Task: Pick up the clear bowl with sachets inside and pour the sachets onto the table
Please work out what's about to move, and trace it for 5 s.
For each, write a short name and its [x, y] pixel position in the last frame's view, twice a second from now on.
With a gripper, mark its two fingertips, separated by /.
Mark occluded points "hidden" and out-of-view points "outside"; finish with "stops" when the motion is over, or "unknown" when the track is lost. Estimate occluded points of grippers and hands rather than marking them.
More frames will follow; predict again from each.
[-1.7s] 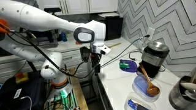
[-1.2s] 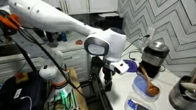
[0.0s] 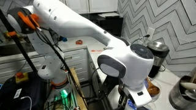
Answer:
clear plastic bowl: [140, 105] [140, 105] [140, 105] [144, 107] [146, 104] [135, 78] [129, 73] [125, 60] [121, 49] [122, 48] [123, 48]
blue and white sachet: [137, 106] [137, 106] [137, 106] hidden hidden [132, 83] [127, 78] [123, 64] [121, 54] [123, 53] [124, 52]
gripper: outside/[123, 95] outside/[133, 104] outside/[135, 109] outside outside [131, 81]/[131, 80] [128, 78]/[128, 77] [126, 55]/[126, 55] [122, 48]/[122, 48] [120, 45]/[120, 46] [122, 42]/[122, 42]

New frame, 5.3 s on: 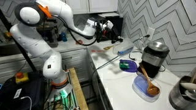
clear plastic bowl: [123, 47] [127, 41] [131, 38] [127, 39] [119, 36] [115, 35] [114, 37] [112, 44] [110, 51] [109, 54] [110, 54]
blue and white sachet: [125, 51] [125, 47] [113, 67] stops
gripper: [122, 40]/[122, 41] [125, 32]/[125, 33] [128, 30]/[128, 31] [128, 31]/[127, 32] [117, 29]/[117, 30] [116, 32]/[115, 32] [115, 33]/[115, 34] [111, 40]/[111, 40] [113, 52]/[112, 52] [115, 51]/[114, 51] [112, 52]/[112, 52]

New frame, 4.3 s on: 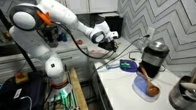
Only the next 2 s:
gripper: [115, 52]/[115, 52] [112, 51]/[112, 51] [113, 54]/[113, 54] [111, 53]/[111, 53] [114, 52]/[111, 51]

